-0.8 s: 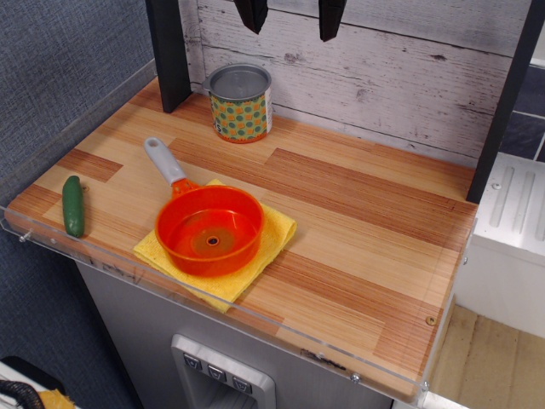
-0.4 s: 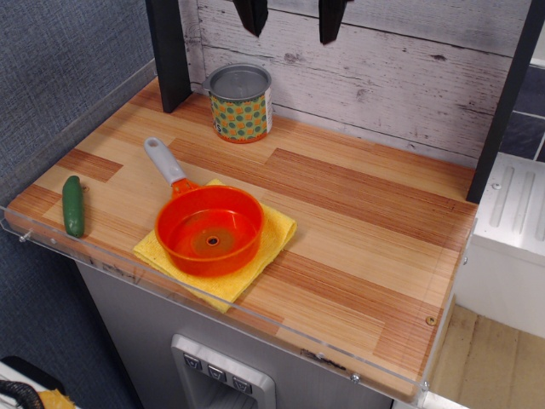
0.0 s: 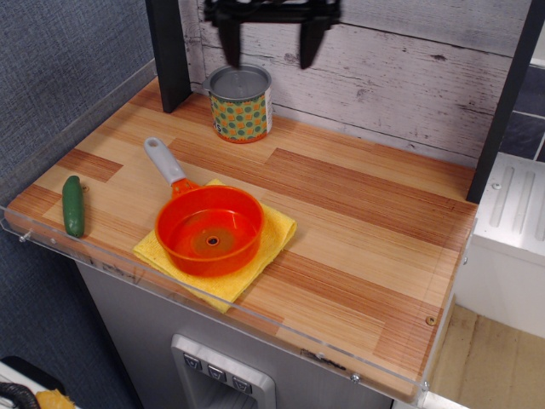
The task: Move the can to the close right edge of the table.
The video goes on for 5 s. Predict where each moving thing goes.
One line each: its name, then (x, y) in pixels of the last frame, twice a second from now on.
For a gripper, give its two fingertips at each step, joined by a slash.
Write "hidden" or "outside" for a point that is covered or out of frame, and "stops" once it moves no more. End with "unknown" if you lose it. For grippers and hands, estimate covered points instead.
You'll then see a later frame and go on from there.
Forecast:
patterned tin can: (240, 103) (240, 103) (240, 103) (240, 103) (241, 104) (252, 109) (276, 121) (303, 137) (330, 156) (353, 177) (368, 200)
black robot gripper: (234, 67)/(305, 68) (196, 74)/(250, 59) (168, 77)/(205, 52) (171, 84)/(205, 58) (181, 101)/(212, 72) (195, 114)/(227, 85) (223, 125)/(255, 98) (258, 138)/(295, 112) (285, 152)/(329, 129) (306, 167)/(354, 147) (320, 185)/(372, 166)

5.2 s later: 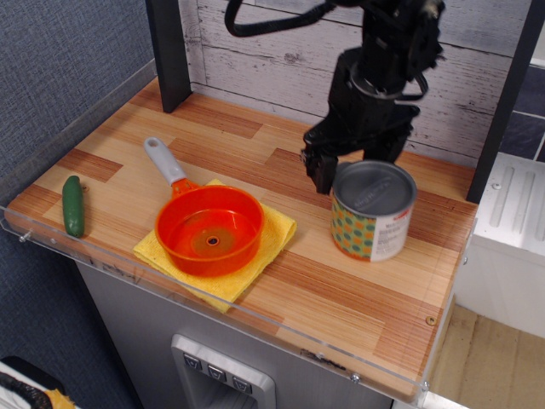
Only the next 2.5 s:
patterned tin can: (372, 210) (384, 249) (387, 256) stops
black robot gripper: (324, 193)/(377, 175) (331, 225)/(394, 208) (314, 195)/(379, 181) (275, 146)/(345, 140) (277, 126)/(344, 128) (289, 116)/(352, 124)

